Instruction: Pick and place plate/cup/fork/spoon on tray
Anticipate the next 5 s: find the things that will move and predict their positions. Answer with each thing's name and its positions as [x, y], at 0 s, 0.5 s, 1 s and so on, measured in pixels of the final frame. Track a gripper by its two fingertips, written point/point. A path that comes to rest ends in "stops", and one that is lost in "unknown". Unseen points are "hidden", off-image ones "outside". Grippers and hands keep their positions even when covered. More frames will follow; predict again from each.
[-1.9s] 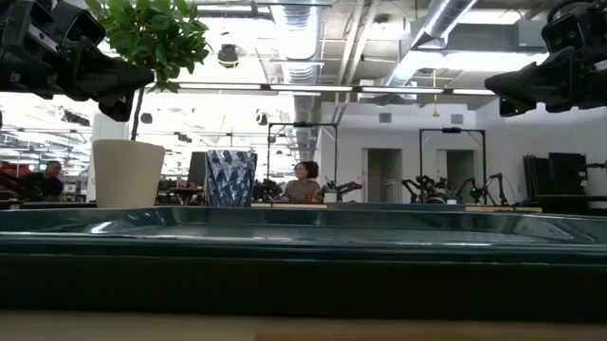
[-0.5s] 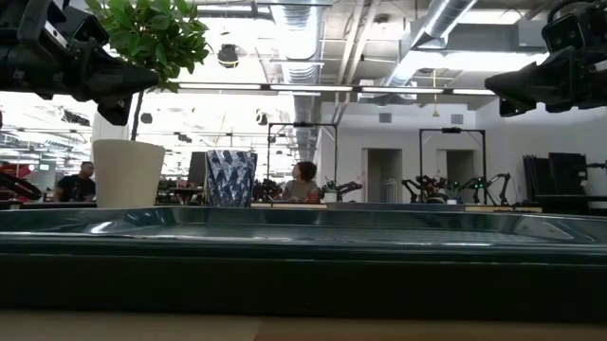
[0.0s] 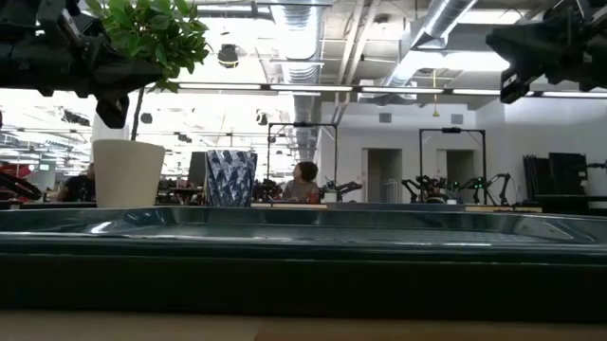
blue plate: [396, 209] [396, 209] [396, 209] [396, 209] [396, 209] [396, 209] [396, 204] [392, 189] [353, 185] [294, 191] [234, 197]
robot's left gripper: [163, 76]/[163, 76] [165, 77]/[165, 77] [165, 55]/[164, 51] [166, 34]/[163, 8] [191, 47]/[199, 29] [195, 60]/[206, 44] [193, 63]/[204, 47] stops
robot's right gripper: [492, 31]/[485, 39] [480, 22]/[478, 30] [472, 49]/[476, 64] [459, 66]/[467, 85] [460, 120]/[486, 127] [450, 182]/[478, 183] [449, 221]/[471, 222] [441, 199]/[442, 199] [425, 143]/[425, 143] [409, 144]/[410, 145] [365, 168]/[367, 169]

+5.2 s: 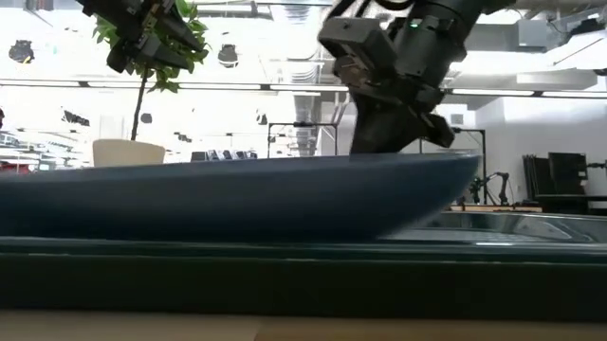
blue plate: [211, 199] [193, 208] stops
blue faceted cup: [230, 180] [230, 180] [230, 180] [230, 180] [230, 180] [232, 180] [243, 177] [238, 165] [224, 145] [218, 148] [214, 157]
robot's left gripper: [190, 66]/[202, 52] [187, 70]/[199, 56] [187, 70]/[199, 57] [185, 72]/[198, 59] [183, 75]/[195, 63] stops
robot's right gripper: [346, 175]/[347, 176] [335, 190]/[342, 193] [314, 170]/[333, 182] [270, 114]/[286, 124] [256, 140]/[271, 147] [251, 142]/[270, 151] [257, 165]/[267, 168] [257, 118]/[258, 119] [239, 126]/[240, 127] [233, 123]/[235, 124] [231, 148]/[233, 149]

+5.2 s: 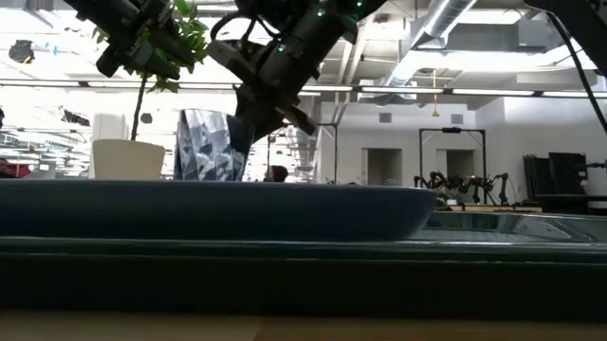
robot's left gripper: [180, 77]/[193, 65] [180, 78]/[193, 66] [176, 84]/[189, 72] [142, 122]/[156, 106] [81, 163]/[101, 148] [5, 193]/[35, 185] outside outside [38, 159]/[38, 159] outside outside
robot's right gripper: [229, 146]/[231, 147] [225, 143]/[234, 148] [220, 129]/[238, 140] [260, 64]/[275, 79] [331, 44]/[343, 56] [362, 52]/[372, 59] [362, 53]/[372, 59] [362, 53]/[370, 59] [368, 39]/[375, 46] outside outside

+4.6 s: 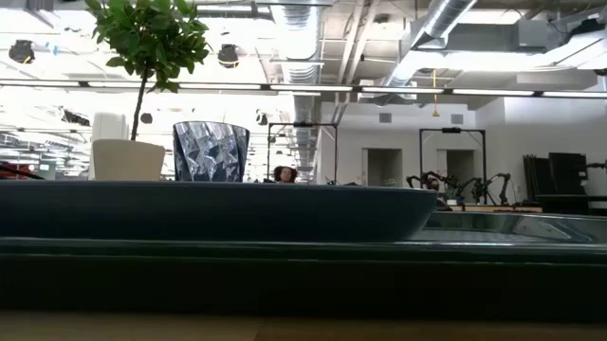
robot's left gripper: outside outside outside outside outside outside outside outside outside outside [198, 13]/outside
robot's right gripper: outside outside outside outside outside outside outside outside outside outside [449, 55]/[448, 55]

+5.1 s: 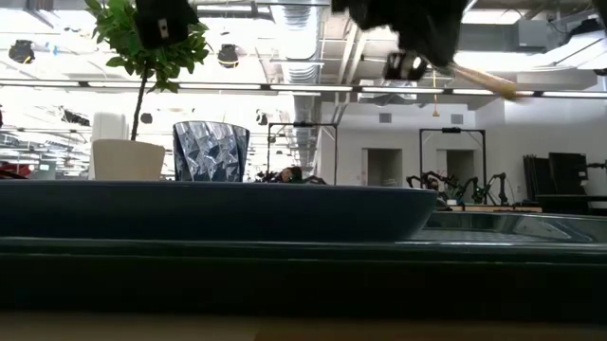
spoon with wooden handle: [469, 75] [536, 151] [565, 192] [562, 203] [552, 210] [541, 216] [534, 225] [533, 233] stops
robot's left gripper: [196, 19]/outside [190, 40]/[189, 18] [198, 44]/[198, 25] [199, 45]/[199, 26] [200, 46]/[201, 28] [200, 46]/[200, 28] [200, 46]/[200, 28] [200, 46]/[200, 28] [203, 45]/[204, 27] [204, 45]/[205, 27] [211, 43]/[212, 26]
robot's right gripper: [456, 68]/[456, 68] [516, 136]/[516, 136] [506, 170]/[506, 170] [528, 188]/[527, 189] [507, 199]/[505, 201] [499, 204]/[495, 207] [494, 209]/[485, 214] [497, 213]/[483, 219] [497, 143]/[496, 150] outside outside

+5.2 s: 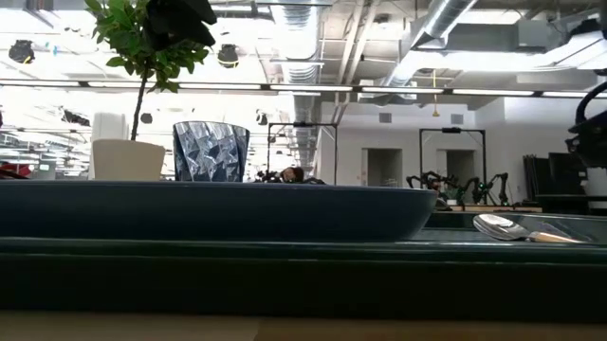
fork with red handle: hidden hidden [451, 69] [362, 36] [353, 28] [353, 31] [353, 34] [353, 35] [353, 35] [355, 33] [358, 31]
robot's left gripper: [213, 42]/[214, 25] [236, 25]/[238, 5] [270, 12]/outside [283, 1]/outside [285, 8]/outside [289, 32]/[297, 13] [302, 34]/[308, 15] [308, 31]/[314, 12] [310, 25]/[312, 19] [310, 27]/[310, 26] [310, 30]/[310, 30]
robot's right gripper: outside outside [436, 71]/[436, 70] [359, 45]/[359, 43] [351, 32]/[351, 31] [349, 37]/[349, 34] [349, 38]/[349, 35] [349, 40]/[349, 37] [349, 39]/[348, 37] [349, 39]/[348, 36] [347, 48]/[348, 22]

